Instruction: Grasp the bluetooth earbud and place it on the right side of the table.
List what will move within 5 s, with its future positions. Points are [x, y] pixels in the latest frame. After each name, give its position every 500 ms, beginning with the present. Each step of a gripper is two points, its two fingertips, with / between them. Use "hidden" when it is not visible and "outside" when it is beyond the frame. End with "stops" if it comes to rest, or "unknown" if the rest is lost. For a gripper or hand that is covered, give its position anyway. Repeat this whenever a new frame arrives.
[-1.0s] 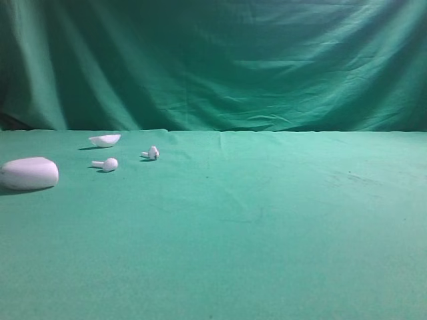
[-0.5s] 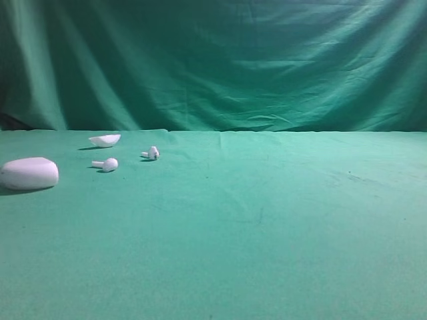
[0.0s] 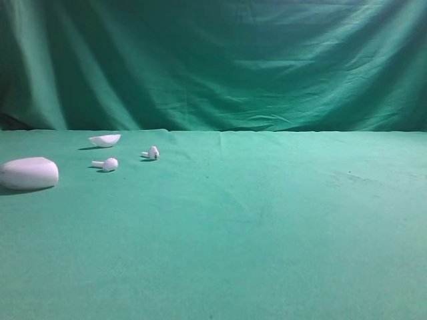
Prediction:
white bluetooth earbud: [151, 153] [151, 153] [151, 153] [151, 153] [151, 153] [153, 137] [157, 102] hidden hidden [417, 170] [417, 170]
black robot gripper: outside outside outside [270, 58]/[282, 59] [154, 115]/[178, 113] [140, 134]/[172, 130] [149, 103]/[168, 102] outside [426, 136]/[426, 136] [420, 164]/[426, 163] [403, 166]/[426, 164]

